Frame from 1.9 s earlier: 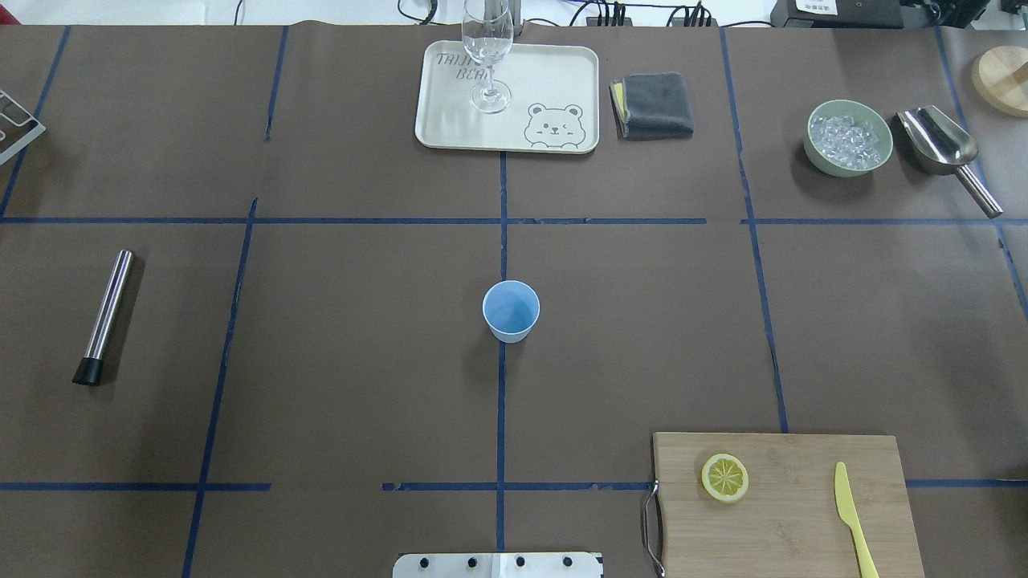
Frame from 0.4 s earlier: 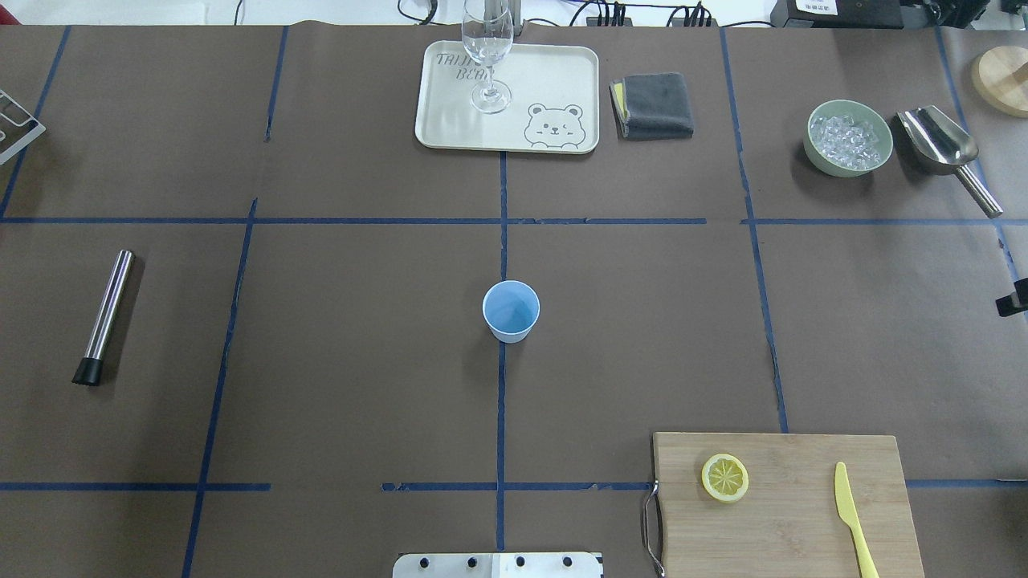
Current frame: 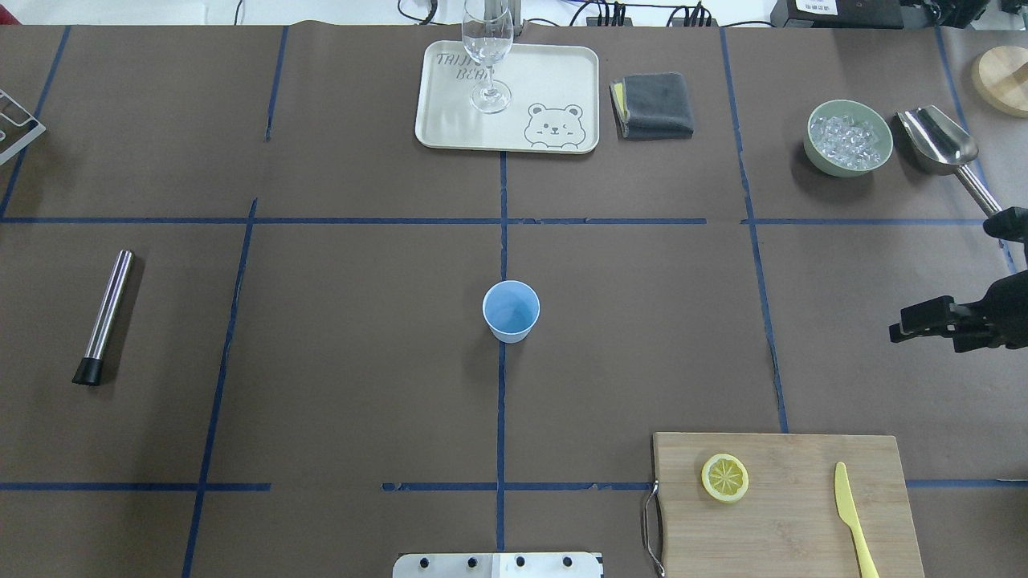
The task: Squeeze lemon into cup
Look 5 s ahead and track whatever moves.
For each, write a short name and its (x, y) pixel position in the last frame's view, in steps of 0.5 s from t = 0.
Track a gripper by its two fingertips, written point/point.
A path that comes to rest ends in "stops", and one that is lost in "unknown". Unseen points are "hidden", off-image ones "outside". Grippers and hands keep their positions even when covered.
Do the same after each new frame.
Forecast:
robot's right gripper: (892, 336)/(952, 345) (765, 397)/(824, 405) (700, 441)/(765, 451) (690, 460)/(756, 469) (696, 469)/(760, 477) (698, 472)/(755, 479) (705, 472)/(748, 478) (706, 472)/(748, 477) (715, 474)/(746, 478) stops

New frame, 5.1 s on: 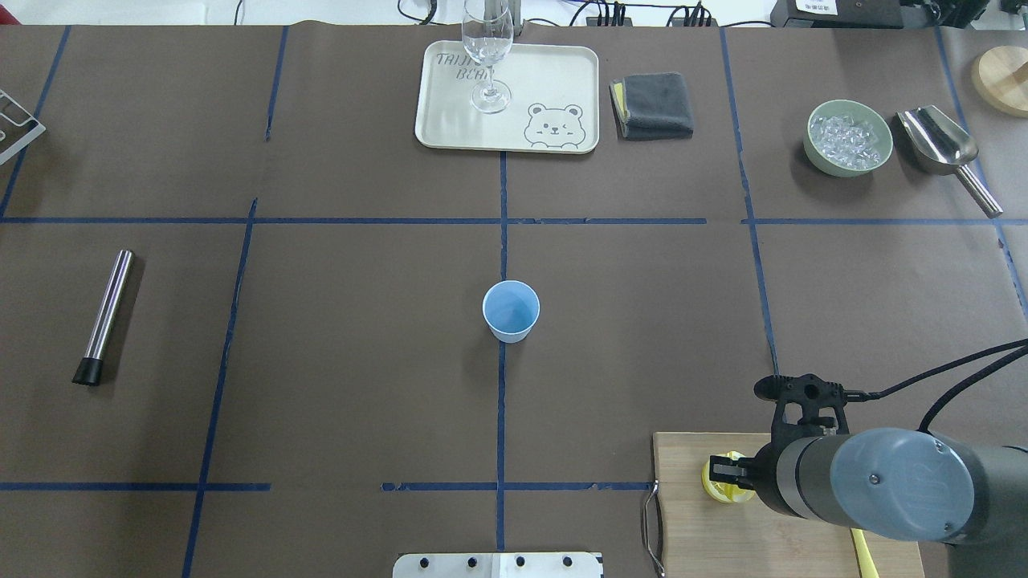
lemon slice: (729, 474) (732, 469) (712, 453) (650, 412) (576, 351) (525, 319) (504, 308) (504, 306) (511, 320) stops
robot's left gripper: outside outside outside outside outside outside outside outside outside outside (4, 259)/(64, 261)
robot's right gripper: (724, 472)/(755, 476) (726, 466)/(758, 471) (706, 451)/(738, 456) (639, 410)/(672, 417) (562, 337)/(595, 347) (505, 303)/(535, 315) (491, 293)/(520, 305) (485, 290)/(529, 308) (489, 285)/(540, 306) (602, 281)/(668, 304) (752, 276)/(821, 285)

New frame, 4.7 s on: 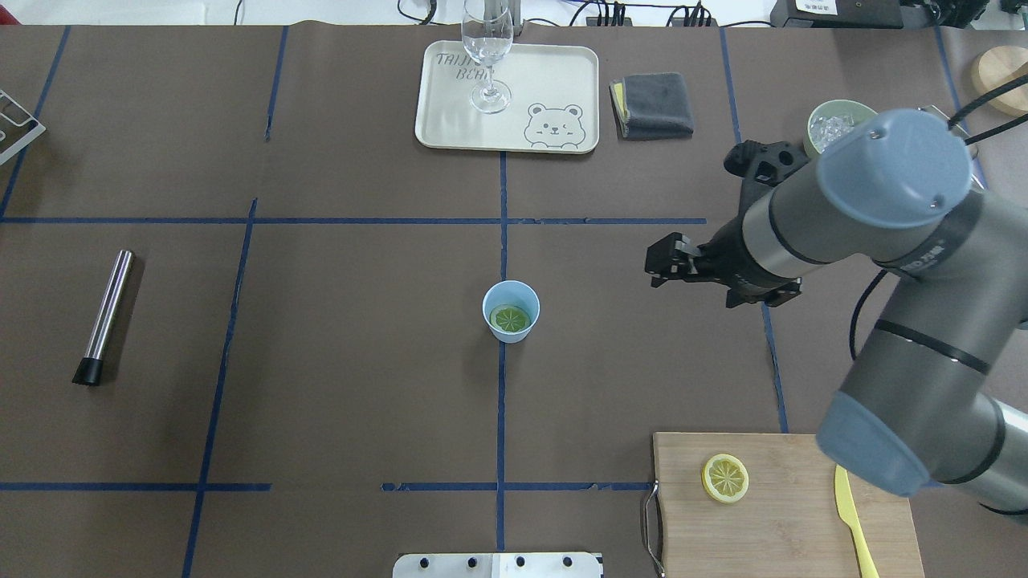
steel muddler with black tip: (104, 318) (104, 318) (105, 318) (106, 318) (116, 315) (178, 291) (313, 286) (465, 250) (498, 233) (505, 244) (511, 262)
robot's left gripper: outside (42, 265)/(100, 267) (92, 277)/(147, 281) (104, 284)/(148, 288) (124, 285)/(141, 286) (175, 246)/(192, 249) (352, 247)/(367, 256) (488, 202)/(505, 215) (500, 186)/(520, 196) (501, 198)/(521, 207) (512, 229)/(531, 239)
robot's right gripper: (660, 281)/(728, 299) (800, 276)/(869, 280) (836, 281)/(906, 283) (836, 282)/(907, 284) (835, 282)/(905, 284) (834, 283)/(904, 285) (834, 285)/(903, 287) (835, 285)/(905, 288) stops

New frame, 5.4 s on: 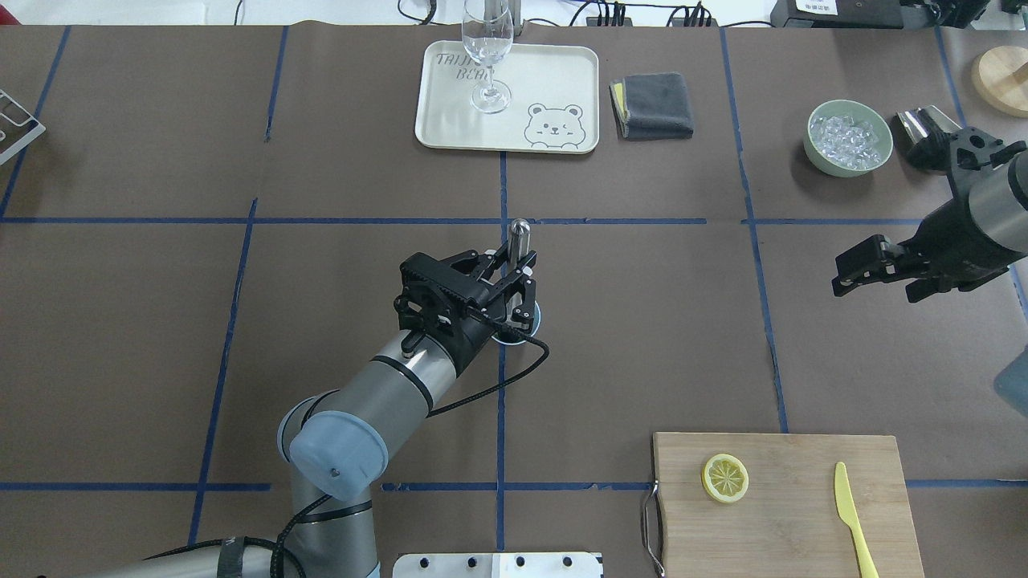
steel muddler with black tip: (517, 276) (523, 279) (540, 259) (538, 221) (464, 226) (344, 247) (210, 277) (127, 321) (106, 340) (108, 333) (117, 322)
robot's left gripper: (516, 245)/(535, 255) (522, 250)/(540, 260) (542, 218)/(562, 230) (535, 180)/(557, 193) (470, 176)/(490, 188) (349, 207)/(367, 211) (212, 232)/(232, 234) (136, 292)/(155, 295) (117, 309)/(135, 312) (118, 299)/(137, 301) (133, 285)/(151, 287)
robot's right gripper: (837, 290)/(906, 296) (838, 290)/(906, 296) (838, 290)/(907, 296) (846, 296)/(915, 301) (849, 298)/(918, 303) (855, 299)/(924, 304) (878, 301)/(948, 305) (899, 303)/(970, 305) stops

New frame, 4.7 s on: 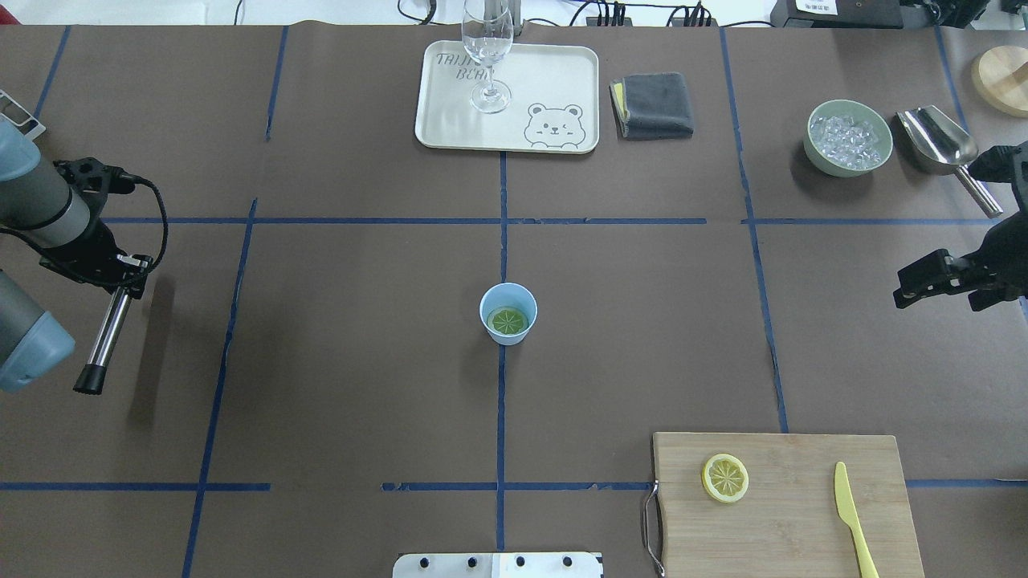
robot's left gripper: (125, 292)/(144, 295) (133, 283)/(152, 285) (132, 282)/(150, 284) (132, 282)/(150, 284) (123, 280)/(158, 284) (68, 201)/(118, 207) outside outside outside outside outside
robot's right gripper: (899, 303)/(970, 305) (899, 303)/(969, 305) (898, 302)/(969, 305) (898, 303)/(969, 305) (898, 302)/(968, 305) (928, 288)/(1000, 293) outside outside outside outside outside

